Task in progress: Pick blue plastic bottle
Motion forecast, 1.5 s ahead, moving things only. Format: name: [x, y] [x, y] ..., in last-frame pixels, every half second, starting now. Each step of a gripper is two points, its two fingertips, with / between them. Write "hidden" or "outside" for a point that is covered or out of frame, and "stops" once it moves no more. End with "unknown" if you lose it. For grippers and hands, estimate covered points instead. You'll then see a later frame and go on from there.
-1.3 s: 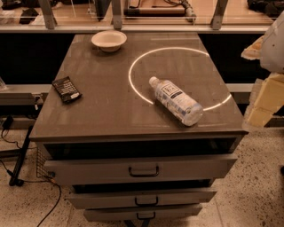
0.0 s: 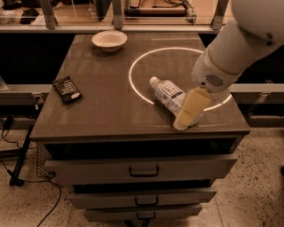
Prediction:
clear plastic bottle with blue label: [177, 102] [177, 101] [177, 100] [170, 93]
robot gripper: [178, 127]/[200, 76] [173, 123]/[192, 86] [168, 119]/[185, 96] [167, 107]/[179, 87]

